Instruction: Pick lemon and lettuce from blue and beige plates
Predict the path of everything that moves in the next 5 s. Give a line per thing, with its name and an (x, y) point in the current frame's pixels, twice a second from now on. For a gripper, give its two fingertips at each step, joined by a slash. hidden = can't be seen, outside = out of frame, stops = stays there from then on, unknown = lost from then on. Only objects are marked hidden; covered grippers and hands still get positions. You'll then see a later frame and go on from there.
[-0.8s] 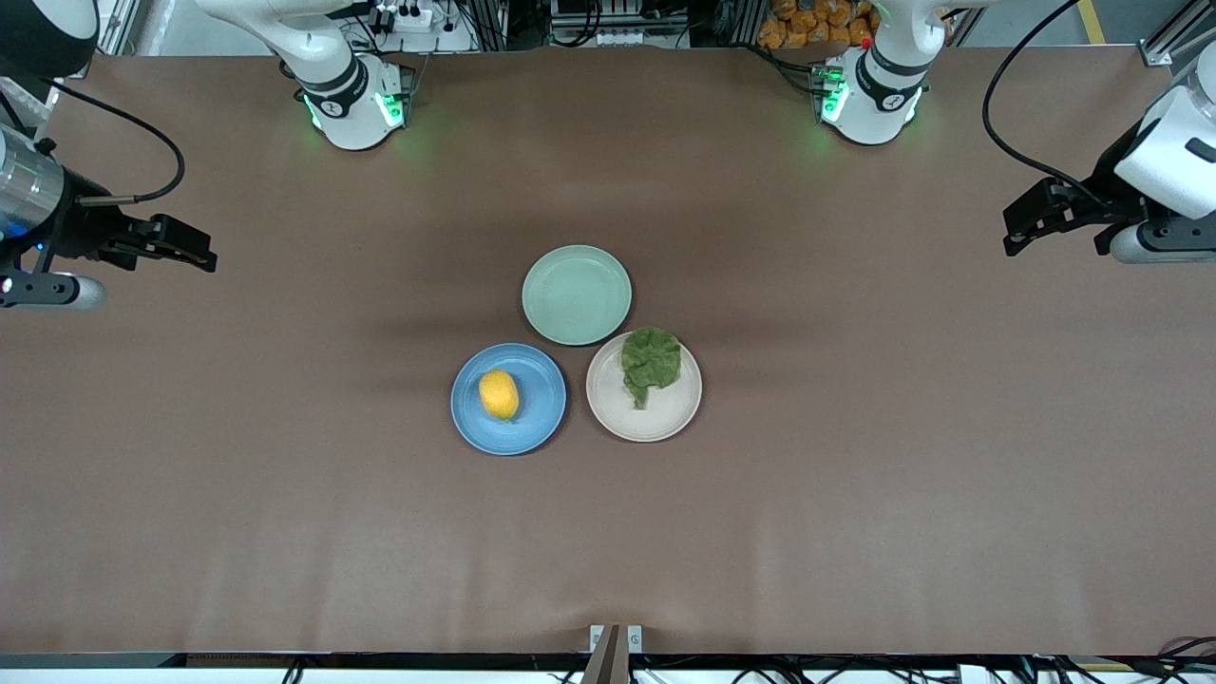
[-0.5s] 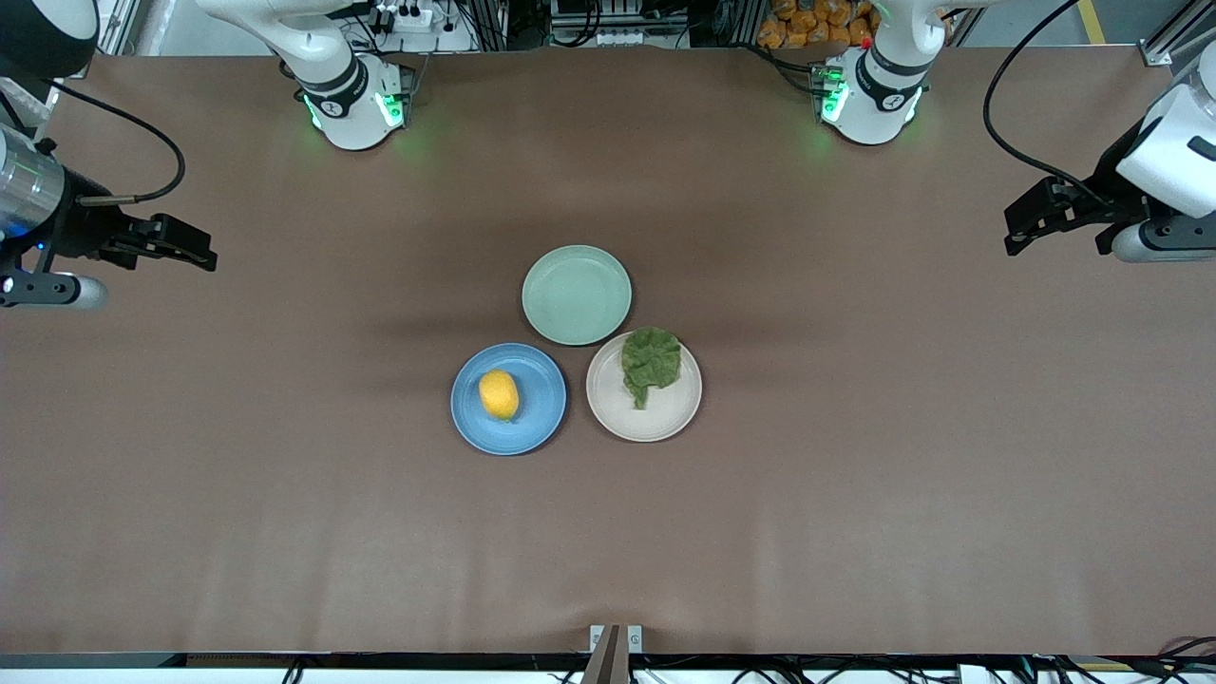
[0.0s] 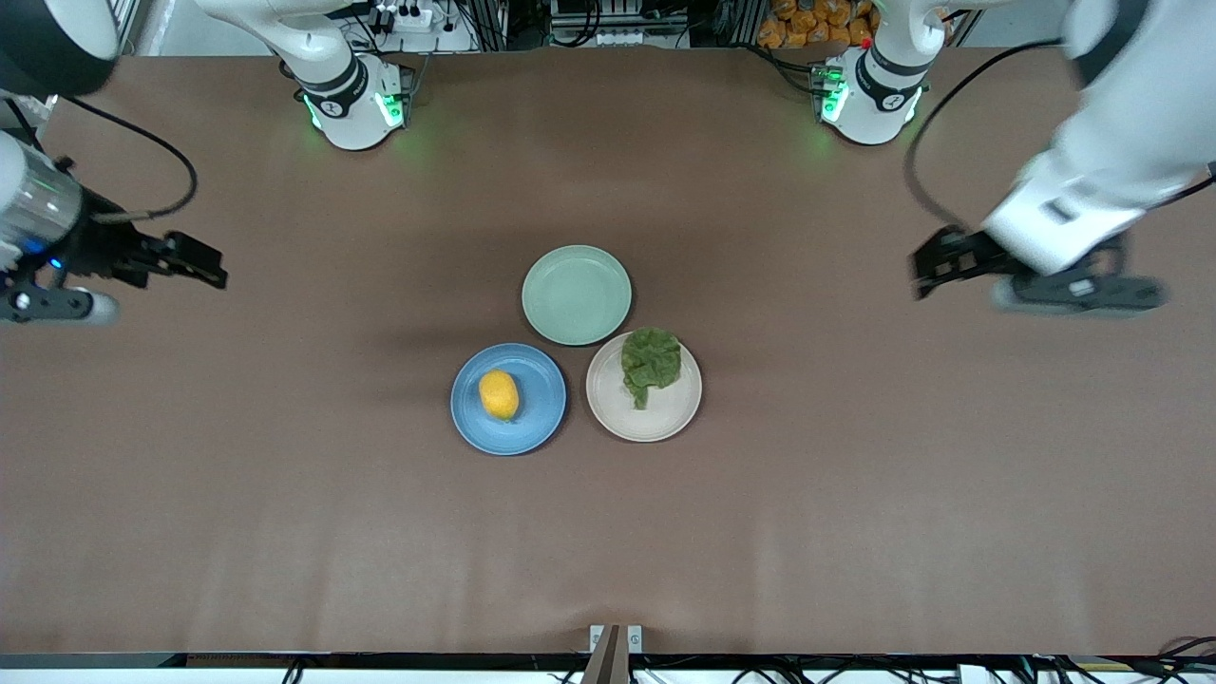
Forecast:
yellow lemon: (498, 393) (498, 393) (499, 396) (500, 397) (502, 397) (496, 401) (416, 402) (335, 400) (310, 395) (300, 389) (300, 389)
green lettuce leaf: (650, 363) (650, 363) (650, 363) (650, 363) (650, 363) (653, 362) (664, 363) hidden hidden (872, 410) (872, 410)
robot's left gripper: (913, 298)/(992, 302) (666, 359)/(729, 363) (622, 386)/(674, 394) (610, 372)/(659, 382) (629, 378)/(668, 388) (640, 378)/(651, 380) (656, 381)/(658, 381) (753, 396)/(755, 396) (852, 416)/(854, 415) (878, 432)/(907, 426) (922, 394)/(994, 378)
robot's right gripper: (155, 286)/(227, 286) (342, 369)/(402, 373) (434, 384)/(487, 394) (476, 381)/(525, 390) (481, 385)/(529, 393) (488, 389)/(521, 395) (410, 387)/(446, 394) (302, 398)/(337, 403) (286, 390)/(319, 391) (275, 386)/(321, 388) (214, 373)/(271, 374)

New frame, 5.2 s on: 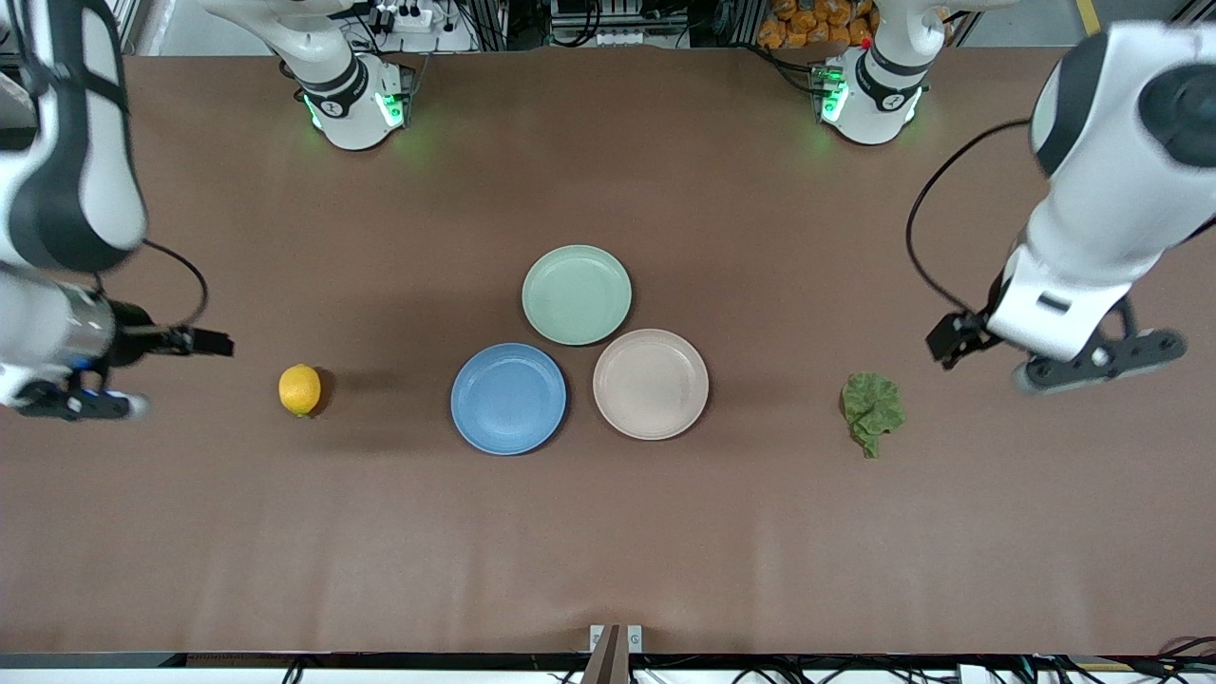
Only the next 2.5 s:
robot's left gripper: (948, 362)/(1026, 343) (974, 293)/(1059, 273) (1019, 260)/(1103, 250) (1009, 251)/(1092, 243) (1026, 252)/(1108, 242) (1028, 253)/(1110, 242)
robot's right gripper: (165, 346)/(227, 347) (92, 306)/(165, 303) (87, 286)/(161, 283) (85, 277)/(159, 273) (89, 273)/(164, 269) (93, 272)/(168, 268)

